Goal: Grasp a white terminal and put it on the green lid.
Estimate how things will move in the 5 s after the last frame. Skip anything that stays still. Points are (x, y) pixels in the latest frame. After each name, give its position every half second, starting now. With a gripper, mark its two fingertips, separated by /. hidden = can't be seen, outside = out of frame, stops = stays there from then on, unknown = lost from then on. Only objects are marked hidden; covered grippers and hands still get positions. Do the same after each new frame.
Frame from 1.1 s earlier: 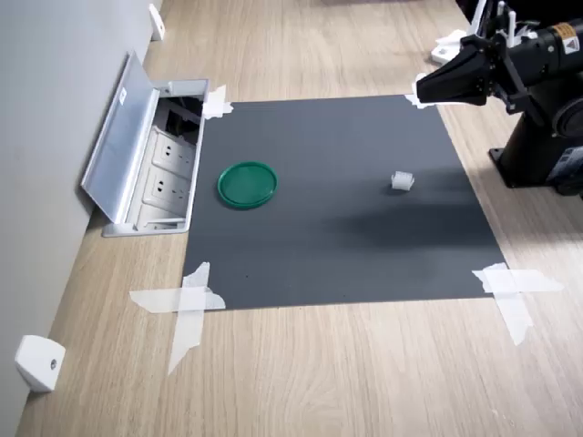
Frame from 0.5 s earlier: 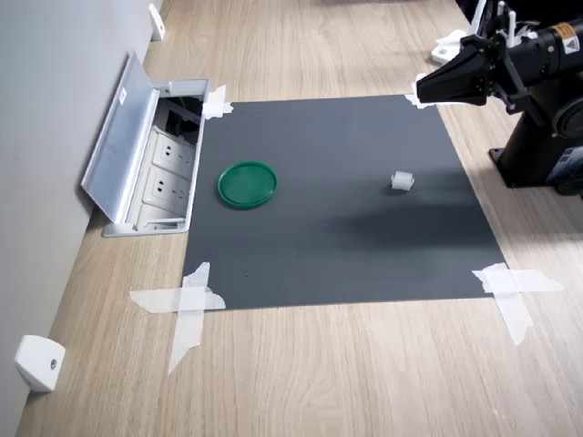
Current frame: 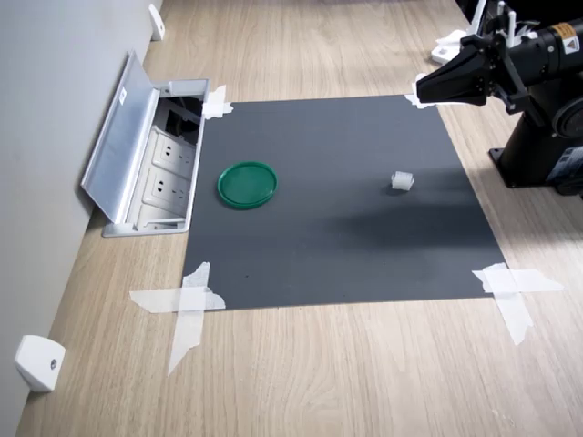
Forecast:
white terminal: (403, 181) (403, 181) (403, 181) (403, 181) (403, 181) (403, 181) (403, 181) (403, 181) (401, 180) (396, 178) (363, 174)
black robot gripper: (417, 87)/(419, 96) (417, 87)/(419, 96) (420, 80)/(422, 89) (422, 77)/(426, 86) (428, 99)/(434, 106) (437, 127)/(450, 137) (422, 130)/(449, 157) (402, 144)/(430, 172) (392, 159)/(415, 183) (392, 166)/(407, 182) (362, 168)/(372, 179)

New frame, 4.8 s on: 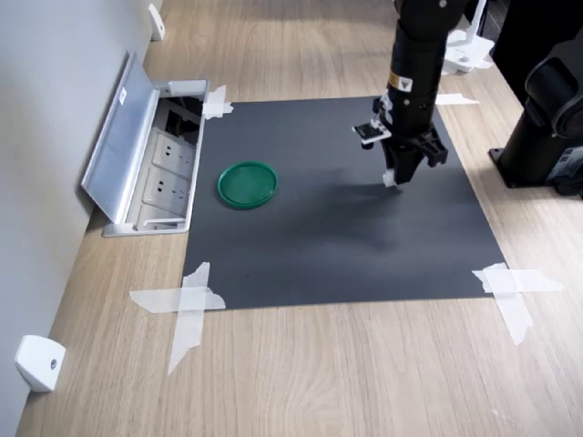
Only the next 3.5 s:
white terminal: (394, 177) (318, 171) (242, 165) (246, 173) (249, 178) stops
black robot gripper: (392, 170)/(402, 181) (317, 165)/(327, 176) (243, 159)/(252, 170) (244, 159)/(259, 177) (246, 144)/(260, 160) (249, 122)/(257, 128) outside (450, 5)/(453, 15)

